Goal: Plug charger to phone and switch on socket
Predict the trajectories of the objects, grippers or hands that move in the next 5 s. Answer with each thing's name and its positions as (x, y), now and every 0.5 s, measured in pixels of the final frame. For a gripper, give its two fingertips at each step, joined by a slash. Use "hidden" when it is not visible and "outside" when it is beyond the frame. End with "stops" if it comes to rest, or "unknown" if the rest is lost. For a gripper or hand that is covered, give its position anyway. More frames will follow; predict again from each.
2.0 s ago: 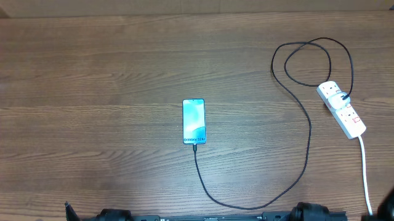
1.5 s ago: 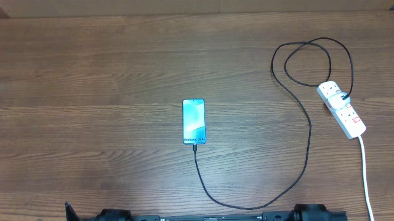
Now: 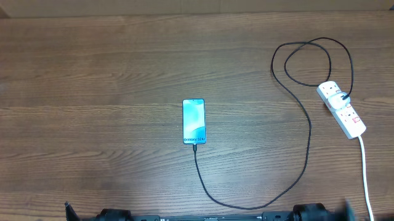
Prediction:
robot's left gripper: outside/(65, 208) outside/(65, 208) outside/(65, 208) outside/(65, 208) outside/(65, 208) outside/(65, 208) outside/(65, 208) outside/(65, 208) outside/(75, 207) outside/(83, 219) (16, 218)/(58, 187)
robot's right gripper: (350, 192)/outside (306, 119)/(340, 117) (293, 118)/(321, 121) (288, 120)/(314, 125) stops

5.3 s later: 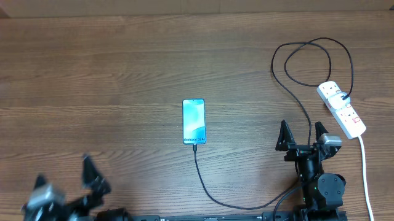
robot's left gripper: (46, 172)/(86, 154) (85, 137)/(116, 128) (98, 134)/(128, 127) (98, 133)/(130, 128) (98, 132)/(131, 129) (94, 133)/(127, 129) stops

